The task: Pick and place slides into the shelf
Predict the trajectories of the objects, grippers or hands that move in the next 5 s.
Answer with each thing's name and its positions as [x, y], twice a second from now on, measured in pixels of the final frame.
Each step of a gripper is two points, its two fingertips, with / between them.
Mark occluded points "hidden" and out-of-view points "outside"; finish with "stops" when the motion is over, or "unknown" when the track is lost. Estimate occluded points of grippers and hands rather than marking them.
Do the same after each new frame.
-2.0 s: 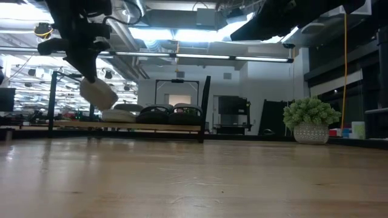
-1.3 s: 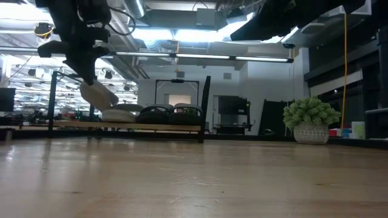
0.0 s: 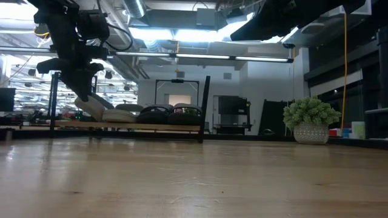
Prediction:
beige slide sandal: [93, 106] [93, 106] [89, 108] [84, 111] stops
robot's left gripper: [89, 100]/[86, 101] [89, 100]/[86, 101] [90, 100]/[85, 101] [103, 87]/[96, 89] [108, 78]/[104, 80] [111, 76]/[108, 78] [104, 82]/[103, 86] [98, 96]/[96, 102] [100, 97]/[98, 104] [99, 99]/[97, 105] [98, 102]/[96, 106]
robot's right gripper: [232, 38]/[232, 38] [232, 38]/[232, 38] [232, 38]/[232, 38] [232, 38]/[232, 38] [232, 38]/[232, 38] [232, 40]/[231, 41] [230, 49]/[230, 49] stops

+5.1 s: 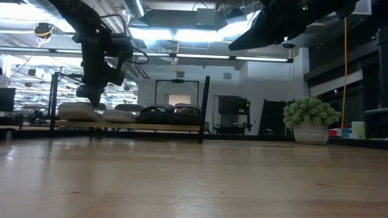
robot's left gripper: [97, 104]/[96, 106] [100, 105]/[100, 105] [104, 103]/[104, 103] [105, 102]/[104, 103] [107, 101]/[105, 105] [109, 93]/[106, 98] [125, 60]/[125, 61] [136, 33]/[136, 33] [131, 38]/[131, 38] [110, 35]/[110, 35] [102, 58]/[102, 58]
robot's right gripper: [230, 48]/[230, 48] [230, 49]/[230, 49] [231, 50]/[231, 51] [231, 51]/[231, 51] [231, 51]/[231, 51] [231, 51]/[231, 51] [224, 40]/[224, 40] [233, 19]/[233, 19] [276, 15]/[276, 15] [291, 16]/[291, 16] [305, 10]/[305, 10]

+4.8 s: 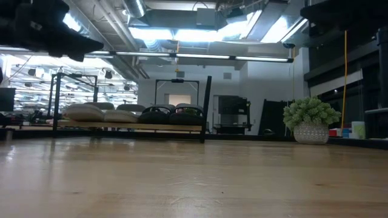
robot's left gripper: [102, 47]/[102, 47] [106, 66]/[106, 66] [110, 72]/[110, 72] stops
robot's right gripper: [301, 12]/[301, 12] [311, 4]/[311, 4] [320, 16]/[320, 16] [316, 47]/[316, 47] [314, 49]/[313, 49] [314, 49]/[313, 50] [314, 49]/[313, 50] [310, 51]/[309, 52] [314, 49]/[313, 49] stops

